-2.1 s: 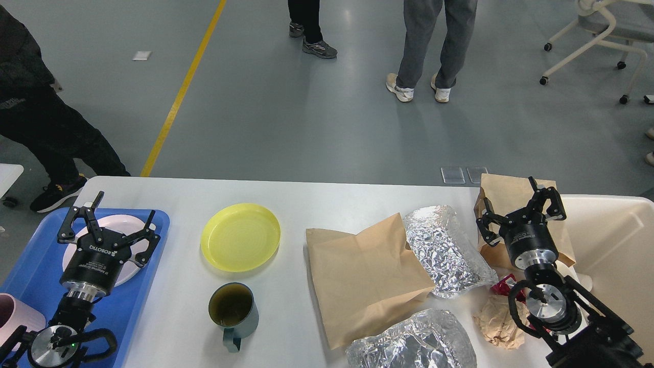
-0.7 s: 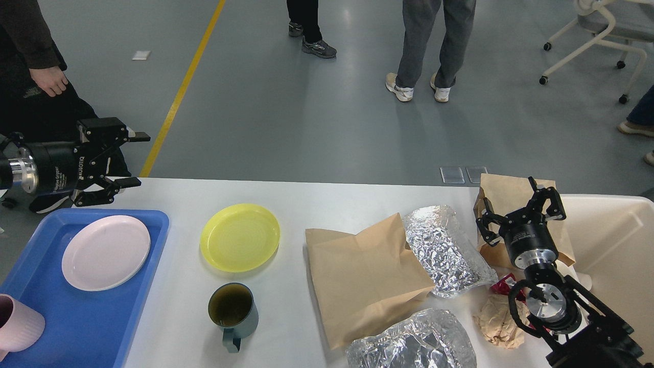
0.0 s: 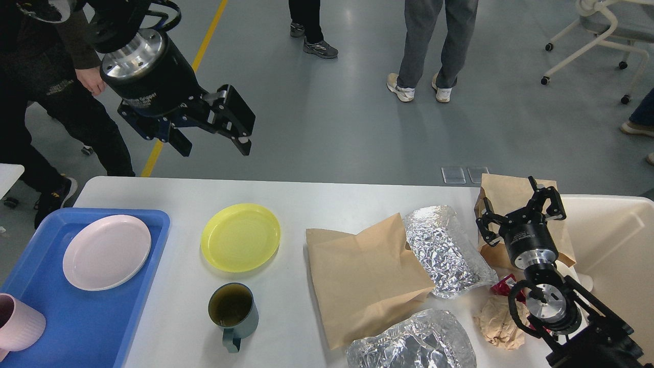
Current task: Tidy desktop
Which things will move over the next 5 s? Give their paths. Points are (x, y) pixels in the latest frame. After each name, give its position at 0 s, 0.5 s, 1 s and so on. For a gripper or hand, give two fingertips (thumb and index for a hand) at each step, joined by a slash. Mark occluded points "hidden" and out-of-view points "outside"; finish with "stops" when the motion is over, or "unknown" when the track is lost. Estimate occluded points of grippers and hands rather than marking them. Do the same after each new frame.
teal mug: (234, 313) (234, 313) (234, 313) (234, 313) (234, 313) (235, 313) (239, 311) (225, 304) (204, 267) (182, 216) (135, 228)
bystander's hand: (104, 84)/(99, 94) (61, 76)/(56, 90) outside outside (11, 77)/(7, 88) (10, 78)/(6, 88) (9, 80)/(4, 90) (11, 80)/(7, 90) (9, 79)/(5, 89) (11, 80)/(6, 90) outside
robot's left gripper: (247, 149)/(192, 149) (237, 183)/(170, 185) (219, 216)/(158, 226) (215, 280)/(167, 290) (233, 304)/(190, 314) (234, 310)/(210, 316) (224, 313)/(224, 313) (206, 310)/(206, 310) (178, 262)/(178, 262) (160, 213)/(160, 213) (107, 236)/(107, 236)

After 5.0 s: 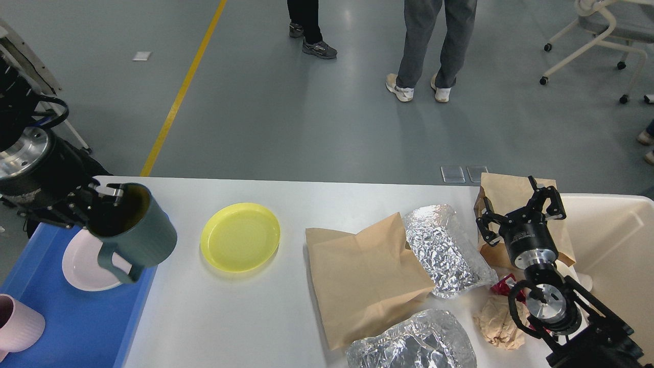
teal mug: (134, 228) (91, 278) (88, 300) (85, 321) stops
robot's left gripper: (105, 239)/(105, 239) (54, 306)/(53, 307) (50, 322)/(49, 322) (78, 312)/(30, 331) (59, 315)/(7, 335) (73, 248)/(14, 264) (183, 191)/(115, 196) (212, 198)/(151, 206) (184, 215)/(140, 237) (210, 234)/(182, 263) (223, 236)/(203, 268)

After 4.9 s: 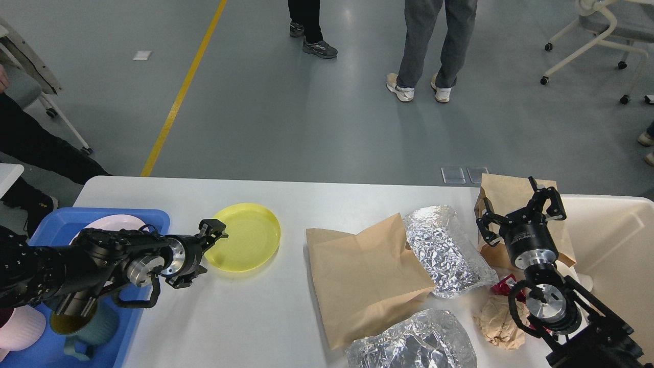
yellow plate: (241, 238) (241, 238) (241, 238) (245, 240) (241, 239) (206, 197) (198, 154) (122, 165) (99, 220) (100, 236) (105, 249)
robot's left gripper: (221, 236)/(201, 267) (223, 245)/(210, 266) (222, 256)/(214, 268) (222, 271)/(222, 271) (216, 273)/(216, 273) (165, 228)/(165, 228) (150, 182)/(150, 182) (76, 210)/(76, 210) (62, 255)/(62, 256) (75, 261)/(64, 277) (68, 248)/(45, 282)

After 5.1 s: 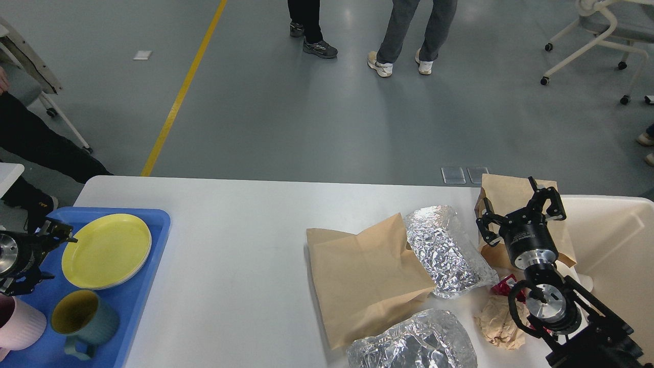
robot's left gripper: (69, 240)/(44, 278) (82, 132)/(85, 172) (111, 85)/(154, 113) (119, 131)/(164, 156) (100, 147)/(148, 167) (105, 145)/(151, 166) (127, 165)/(169, 183) stops

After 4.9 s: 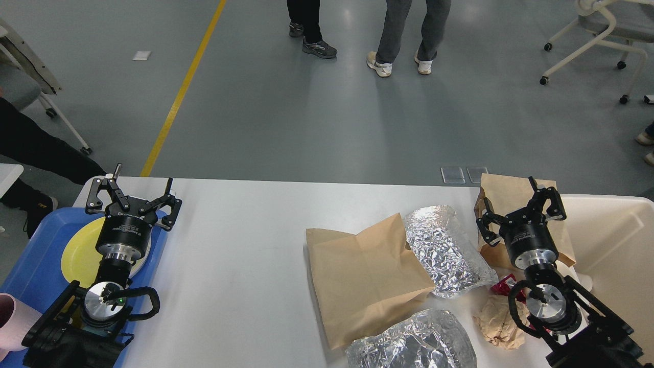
robot's right gripper: (527, 175)/(486, 195) (537, 163)/(495, 183) (534, 160)/(492, 180) (521, 168)/(480, 188) (495, 153)/(457, 177) (471, 127)/(451, 163) (412, 141)/(440, 163) (387, 168)/(439, 166) (424, 174)/(485, 168) (443, 185)/(504, 185) (436, 194)/(492, 207)

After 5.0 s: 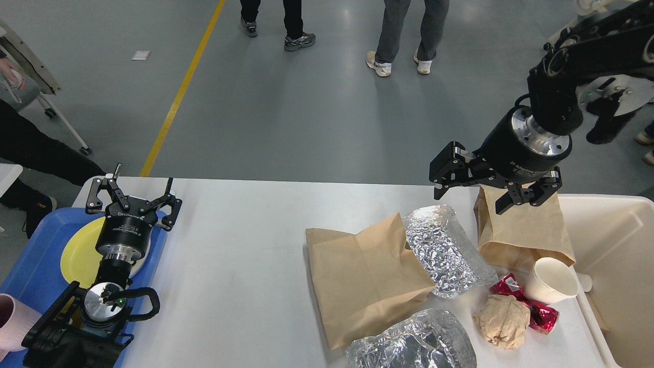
large brown paper bag: (365, 280) (365, 280) (365, 280) (365, 280) (365, 280) (360, 284) (357, 284) (347, 273) (343, 259) (366, 224) (431, 176)
bystander's hand: (21, 77)/(17, 87) (22, 81)/(18, 91) (22, 85)/(17, 96) (19, 90)/(13, 99) (23, 75)/(18, 84) outside outside outside outside outside outside
robot's right gripper: (436, 195)/(492, 207) (411, 242)/(453, 243) (384, 240)/(425, 239) (385, 252)/(425, 251) (388, 261)/(421, 260) (380, 273)/(402, 272) (388, 276)/(388, 276) (379, 283)/(379, 283) (371, 276)/(371, 276) (391, 241)/(391, 241) (479, 182)/(479, 182)

